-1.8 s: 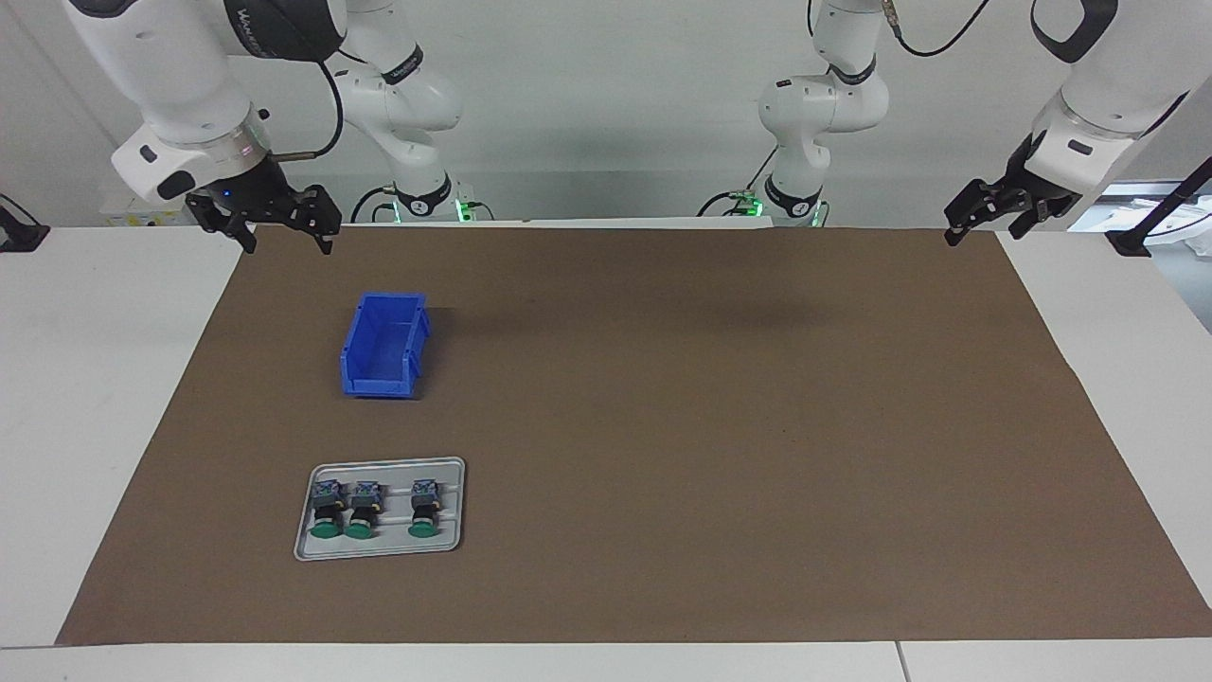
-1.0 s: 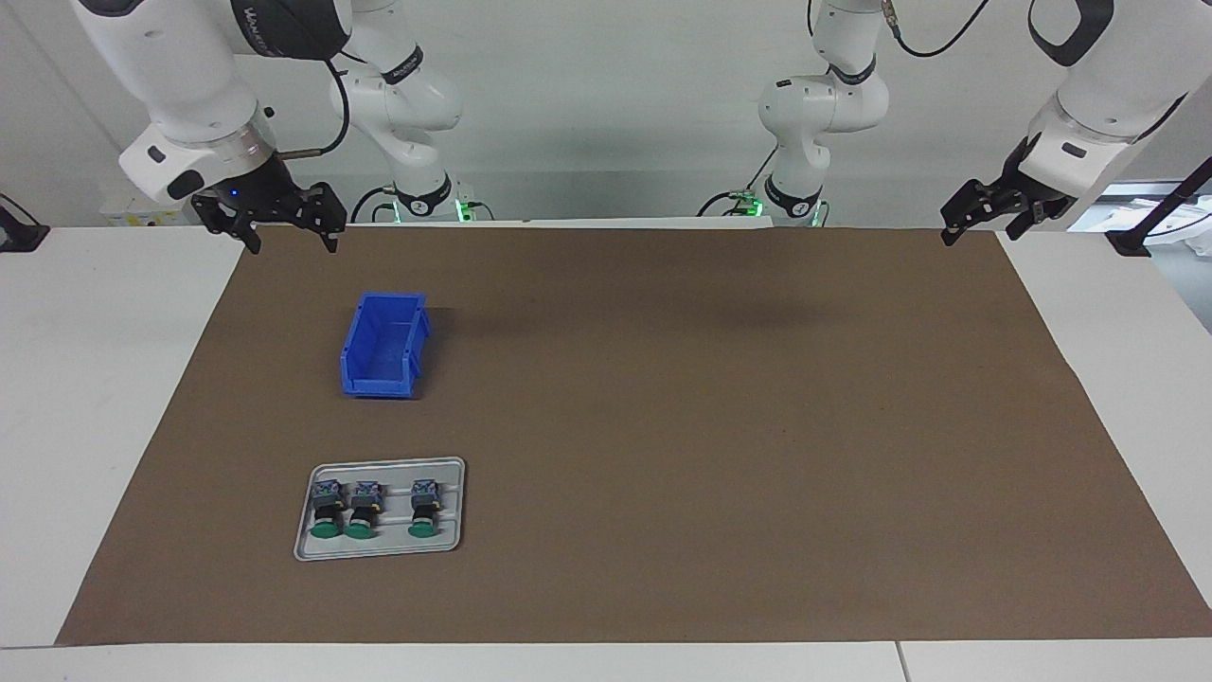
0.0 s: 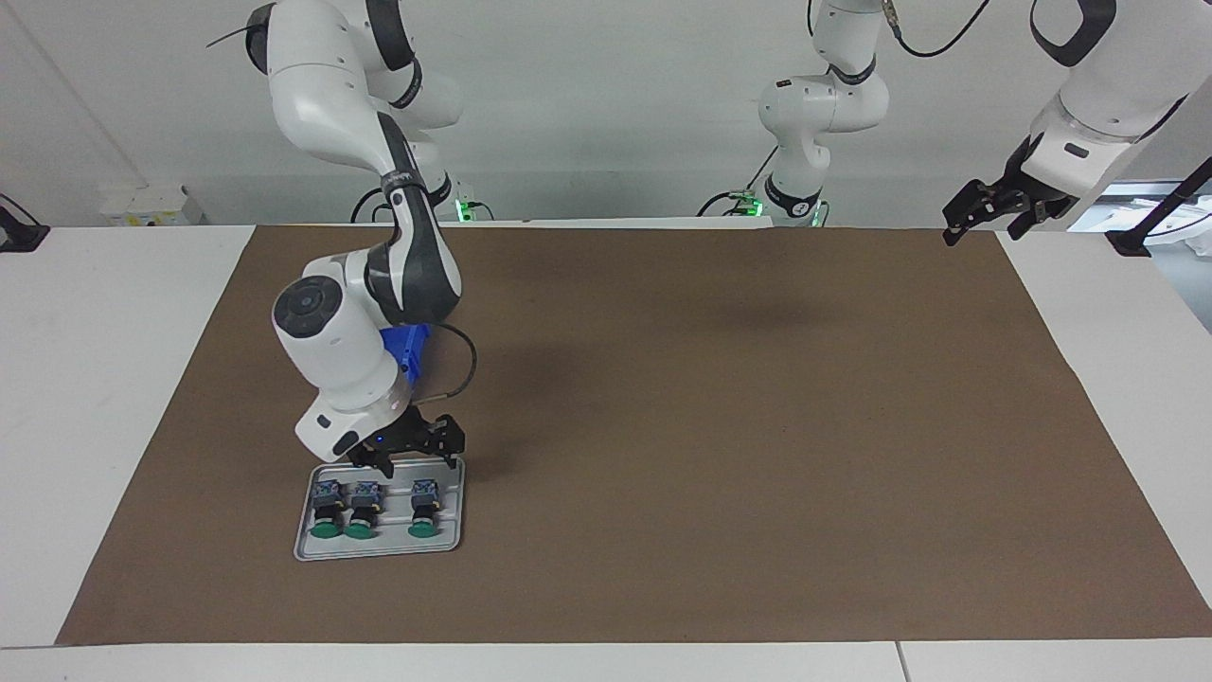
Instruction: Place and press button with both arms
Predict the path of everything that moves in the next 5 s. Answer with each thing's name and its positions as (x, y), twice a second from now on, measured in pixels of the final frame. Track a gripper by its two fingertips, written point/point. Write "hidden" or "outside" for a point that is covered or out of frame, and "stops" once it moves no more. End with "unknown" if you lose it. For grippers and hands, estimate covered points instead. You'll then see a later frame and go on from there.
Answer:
green push button: (424, 508) (424, 508) (419, 508) (436, 489) (525, 433) (628, 379) (646, 380) stops
robot's right gripper: (392, 470)/(450, 462) (397, 499)/(451, 491) (400, 507)/(437, 502) (408, 494)/(434, 490) (535, 416)/(559, 419) (630, 362)/(649, 375) (648, 375)/(654, 395) (648, 375)/(653, 399) (615, 355)/(621, 401) (475, 299)/(493, 346) (351, 244)/(391, 282)

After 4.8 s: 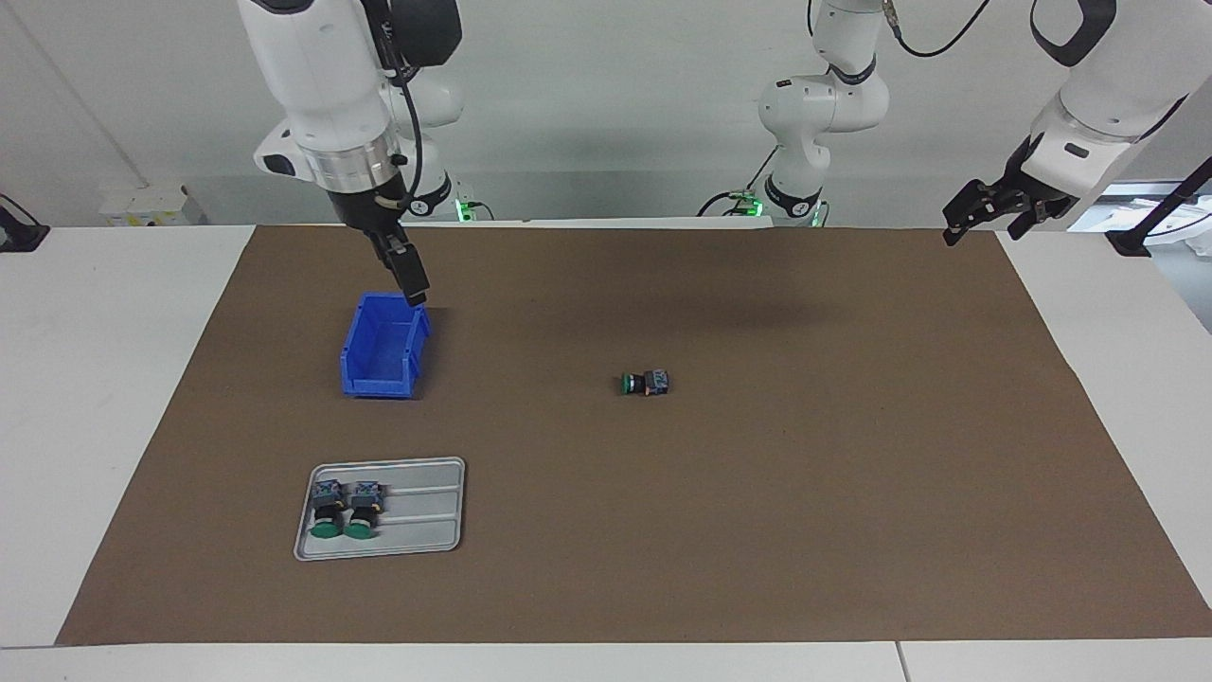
robot's left gripper: (954, 238)/(1015, 231) (949, 238)/(1010, 231) (915, 240)/(977, 232) (841, 265)/(888, 239) (763, 308)/(796, 272) (694, 347)/(714, 305) (660, 373)/(672, 329) (646, 395)/(648, 351) (645, 401)/(645, 360) (643, 400)/(643, 370) (637, 397)/(638, 372)
robot's right gripper: (386, 257)/(415, 301) (292, 242)/(354, 261) (263, 250)/(333, 251) stops

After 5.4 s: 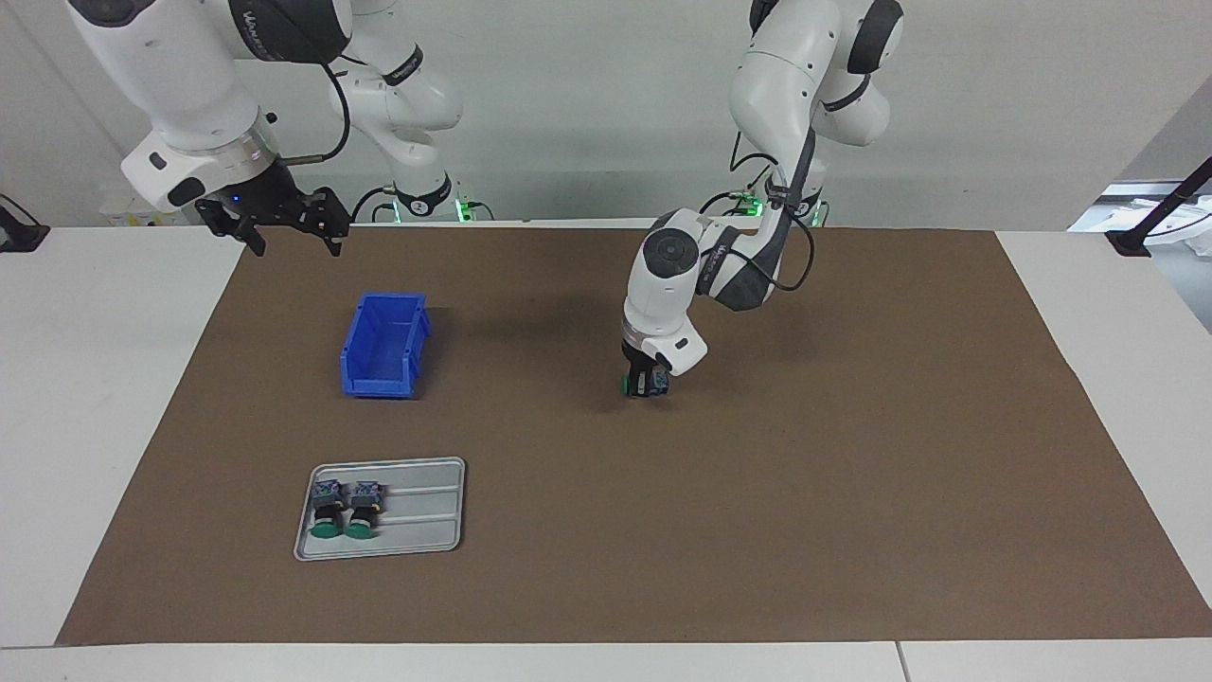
green push button: (646, 385) (646, 385) (652, 387) (665, 389) (665, 391) (662, 400) stops
robot's left gripper: (637, 394)/(637, 376) (637, 394)/(637, 378) (639, 398)/(640, 382) (659, 397)/(660, 382) (654, 399)/(655, 383) (655, 411)/(654, 395) (664, 416)/(660, 399) (676, 419)/(670, 403) (662, 404)/(657, 389) (671, 411)/(666, 395) (668, 413)/(662, 397)

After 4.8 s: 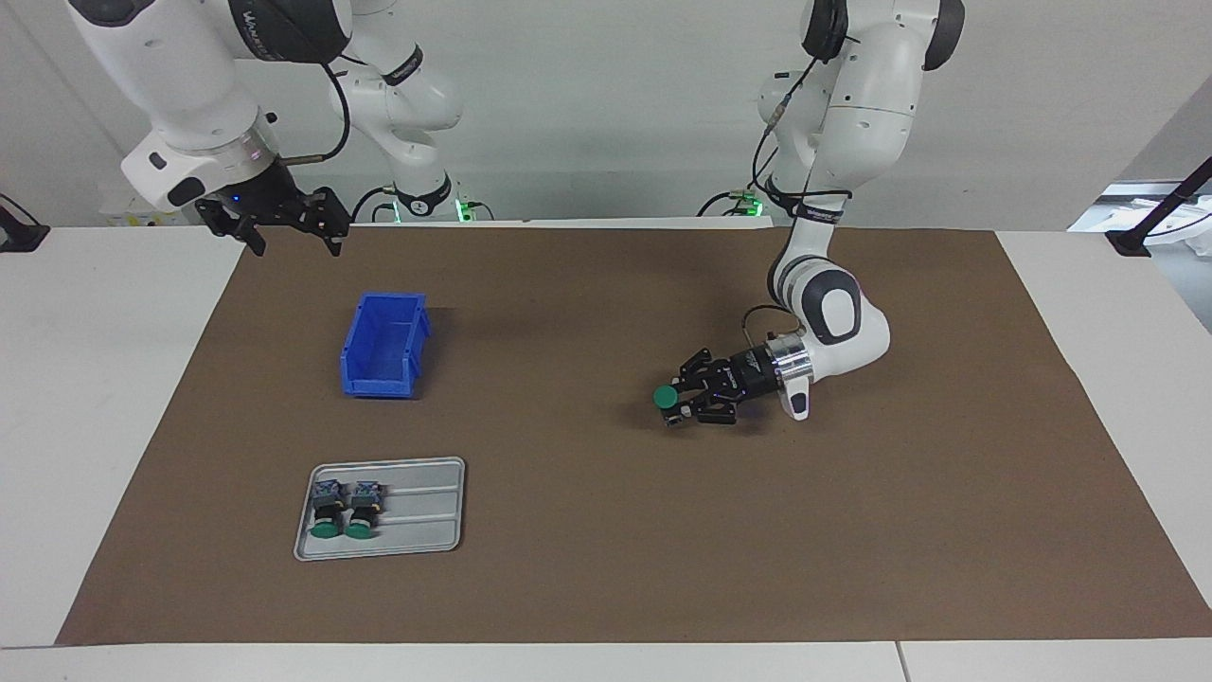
robot's left gripper: (670, 412)/(664, 397) (672, 412)/(666, 397) (671, 410)/(665, 396) (675, 415)/(667, 393) (690, 426)/(674, 392) (688, 419)/(672, 384) (697, 407)/(686, 374) (700, 391)/(697, 357) (707, 387)/(713, 355) (697, 384)/(711, 363) (684, 385)/(691, 380)

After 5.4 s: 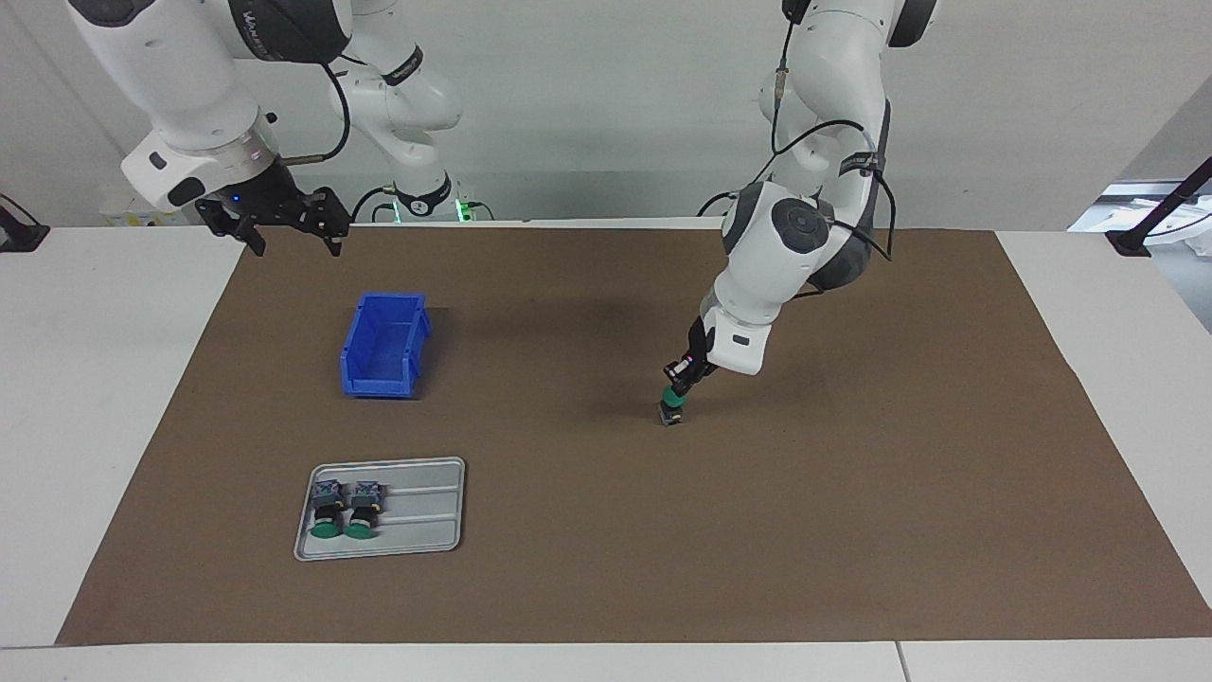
robot's left gripper: (679, 392)/(682, 391) (678, 401)/(680, 399) (674, 403)/(677, 401) (676, 403)/(677, 402) (687, 398)/(698, 392) (762, 397)/(802, 372) (870, 361)/(918, 342) (935, 298)/(986, 282) (936, 264)/(988, 248) stops
robot's right gripper: (264, 250)/(335, 251) (264, 250)/(335, 251) (264, 250)/(335, 251) (264, 250)/(335, 251) (264, 250)/(335, 251) (264, 250)/(335, 251) (264, 250)/(335, 251) (264, 250)/(335, 251) (269, 253)/(339, 250) (465, 277)/(532, 270) (656, 328)/(714, 325)

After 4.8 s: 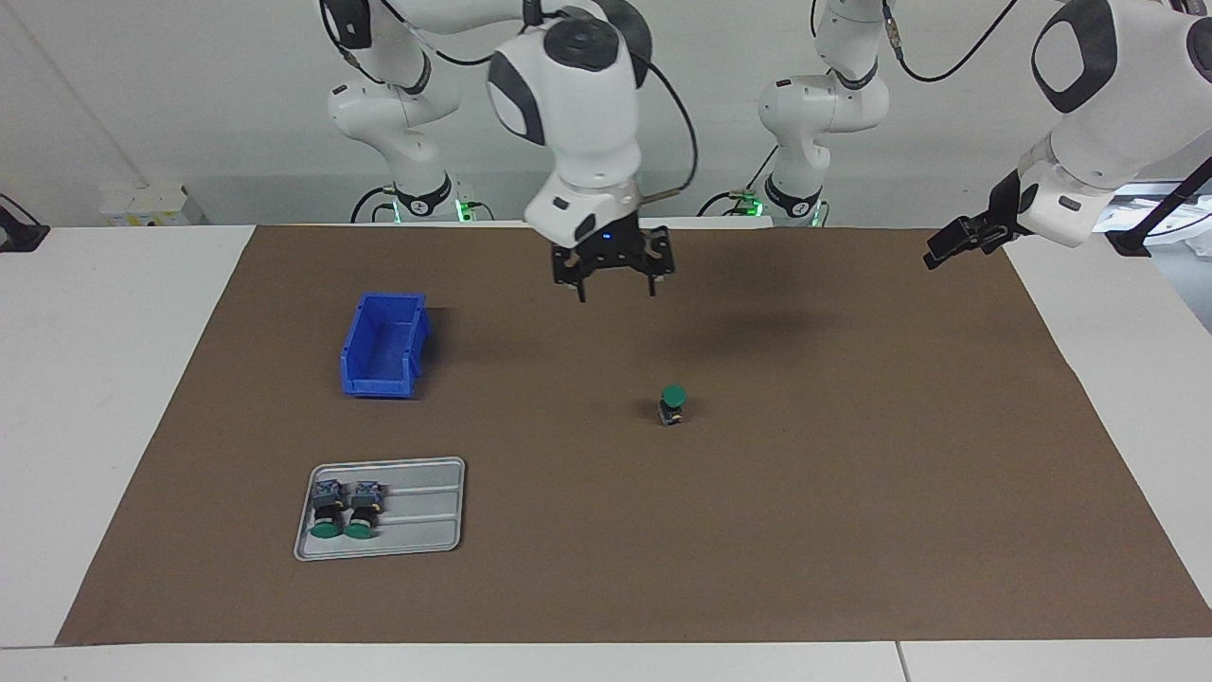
green push button: (672, 405) (672, 405) (672, 405) (670, 407) (636, 417) (539, 419) (442, 420) (386, 389) (368, 351) (376, 354) (379, 352)
robot's right gripper: (591, 300)/(654, 295) (655, 374)/(711, 369) (642, 400)/(693, 393) (652, 405)/(684, 400) (623, 421)/(641, 418) (467, 425)/(487, 423) (426, 431)/(446, 429) (376, 369)/(395, 367) (359, 343)/(377, 342) (372, 347)/(389, 346) (371, 346)/(393, 345)

